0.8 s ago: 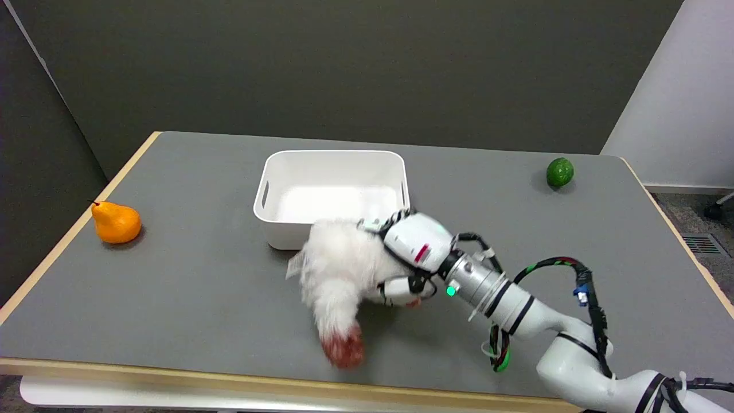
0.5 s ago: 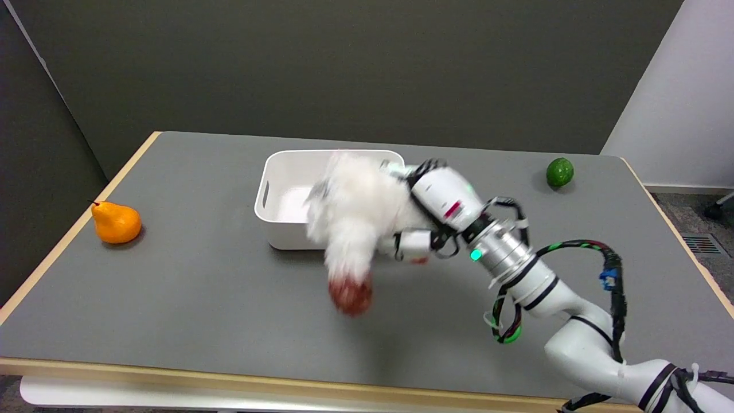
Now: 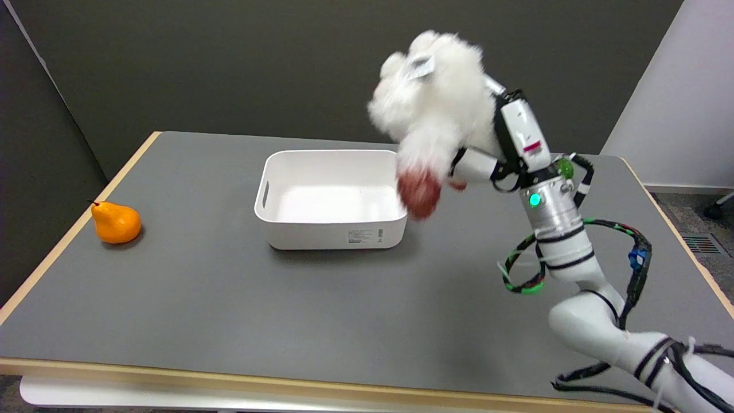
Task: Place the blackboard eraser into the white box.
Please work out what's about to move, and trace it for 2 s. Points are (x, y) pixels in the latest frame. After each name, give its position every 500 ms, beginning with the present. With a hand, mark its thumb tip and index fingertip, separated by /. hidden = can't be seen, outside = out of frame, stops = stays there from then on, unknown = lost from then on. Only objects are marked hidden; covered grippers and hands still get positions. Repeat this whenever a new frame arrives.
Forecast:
white plush toy with reddish-brown feet: (436, 109) (390, 92) (339, 117) (318, 175) (322, 203)
five-fingered robot hand: (440, 155)/(471, 73) (393, 131)/(419, 64) (344, 152)/(362, 89) (311, 189)/(324, 125) (308, 184)/(321, 119)

